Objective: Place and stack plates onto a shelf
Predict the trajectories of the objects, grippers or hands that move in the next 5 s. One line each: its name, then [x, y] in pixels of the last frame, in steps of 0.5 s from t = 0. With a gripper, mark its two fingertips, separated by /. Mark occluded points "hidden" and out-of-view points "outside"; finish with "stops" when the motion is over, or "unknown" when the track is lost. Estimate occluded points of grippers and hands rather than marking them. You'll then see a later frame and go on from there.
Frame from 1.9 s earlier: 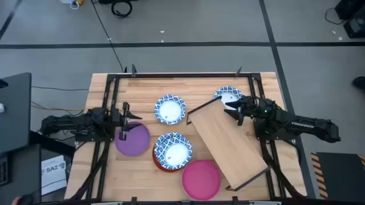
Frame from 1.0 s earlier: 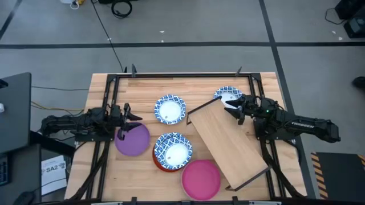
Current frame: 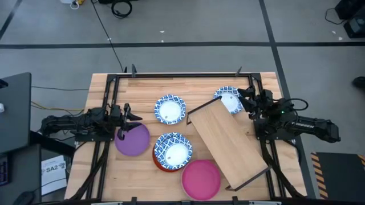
robot's right gripper: [239, 96]/[237, 89] [241, 91]/[240, 84] [229, 84]/[230, 78] [221, 72]/[224, 67] [222, 68]/[228, 66] [234, 82]/[242, 82] [240, 93]/[249, 93] [242, 101]/[250, 101] [238, 103]/[246, 104] [239, 106]/[245, 106] [239, 106]/[242, 106]

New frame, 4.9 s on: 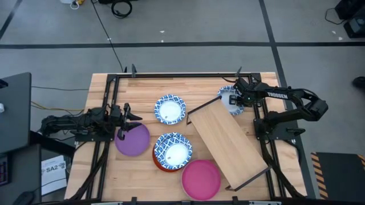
blue patterned paper plate: [231, 100] [230, 101] [230, 100] [231, 94] [232, 88] [233, 79] [234, 69] [231, 75] [226, 91] [220, 108] [216, 115]
robot's right gripper: [239, 105]/[243, 106] [239, 105]/[241, 105] [239, 104]/[239, 104] [239, 98]/[239, 98] [242, 91]/[242, 91] [244, 79]/[244, 79] [243, 66]/[243, 66] [234, 81]/[234, 81] [226, 102]/[226, 102] [224, 109]/[224, 109] [223, 110]/[223, 110]

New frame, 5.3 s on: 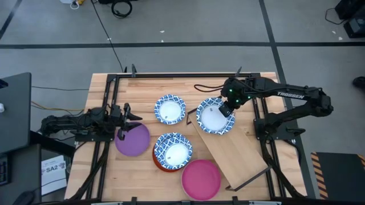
robot's left gripper: [143, 119]/[142, 124] [143, 119]/[142, 124] [143, 119]/[142, 124] [143, 119]/[142, 124] [142, 119]/[141, 123] [139, 121]/[137, 126] [148, 139]/[145, 145] [161, 159]/[158, 165] [167, 163]/[165, 169] stops
robot's right gripper: [222, 110]/[223, 110] [221, 111]/[223, 110] [221, 109]/[224, 107] [219, 105]/[222, 103] [217, 101]/[220, 99] [225, 90]/[228, 88] [228, 88]/[230, 86] stops

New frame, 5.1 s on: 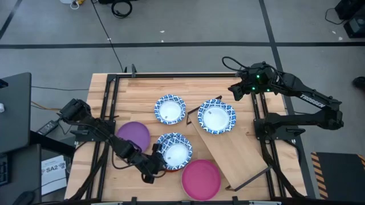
blue patterned paper plate: [173, 150] [174, 150] [174, 150] [175, 152] [180, 150] [191, 142] [203, 129] [213, 114] [218, 111] stops
robot's left gripper: [167, 164]/[166, 169] [167, 165]/[167, 167] [167, 166]/[167, 167] [167, 166]/[167, 167] [167, 166]/[167, 166] [176, 161]/[176, 161] [190, 136]/[190, 136] [198, 124]/[198, 124] [207, 124]/[207, 124] [206, 122]/[206, 122] [205, 118]/[205, 119]

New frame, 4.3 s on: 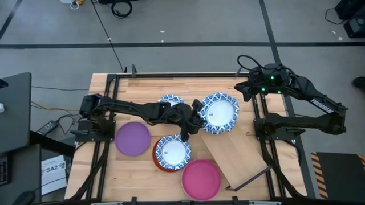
robot's left gripper: [206, 122]/[206, 122] [206, 121]/[205, 122] [205, 117]/[204, 119] [205, 115]/[203, 122] [205, 117]/[203, 125] [203, 116]/[202, 124] [188, 119]/[187, 128] [169, 121]/[168, 129] [143, 108]/[143, 116] [136, 101]/[138, 109] [133, 113]/[134, 119]

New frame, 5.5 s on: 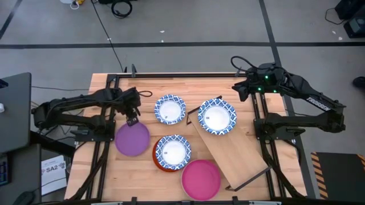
purple plate: [132, 139] [132, 139] [132, 139] [132, 139] [133, 138] [138, 137] [138, 134] [142, 125] [153, 112] [168, 95] [174, 83]
robot's left gripper: [134, 111]/[137, 117] [134, 116]/[136, 121] [133, 118]/[135, 123] [132, 119]/[134, 124] [133, 121]/[134, 123] [133, 122]/[133, 122] [132, 119]/[132, 120] [133, 108]/[134, 109] [144, 95]/[144, 96] [158, 80]/[158, 81] [158, 72]/[159, 72]
robot's right gripper: [232, 88]/[234, 86] [232, 88]/[234, 86] [232, 88]/[234, 86] [232, 88]/[234, 86] [232, 88]/[234, 86] [232, 88]/[234, 86] [232, 88]/[234, 86] [232, 88]/[234, 86] [229, 84]/[232, 82] [215, 73]/[217, 71] [199, 72]/[200, 69]

